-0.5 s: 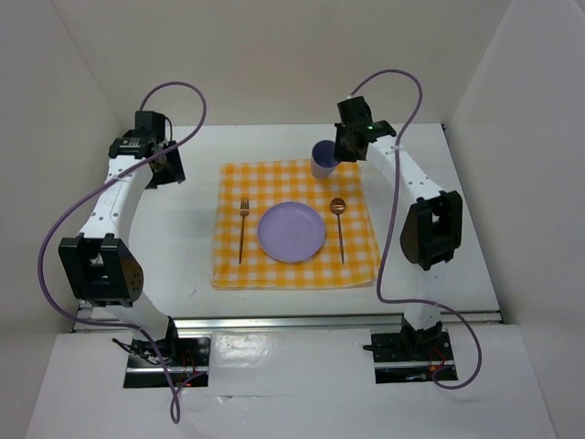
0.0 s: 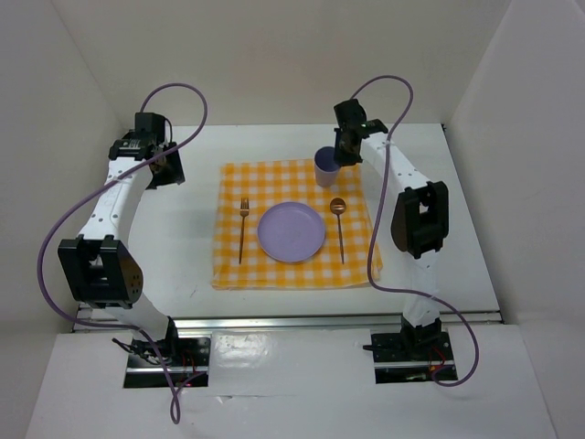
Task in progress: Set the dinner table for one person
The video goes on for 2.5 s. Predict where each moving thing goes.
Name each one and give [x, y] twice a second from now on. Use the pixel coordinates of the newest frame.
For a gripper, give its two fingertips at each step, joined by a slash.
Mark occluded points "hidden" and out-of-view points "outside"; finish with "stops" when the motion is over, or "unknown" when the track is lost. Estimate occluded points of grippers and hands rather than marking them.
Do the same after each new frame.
robot's left gripper: [156, 186]/[178, 182] [156, 187]/[178, 182] [148, 187]/[170, 184] [111, 248]/[132, 241] stops
robot's right gripper: [341, 164]/[342, 164] [328, 156]/[352, 158] [396, 136]/[428, 146] [397, 203]/[427, 217] [399, 211]/[428, 225] [400, 213]/[429, 228]

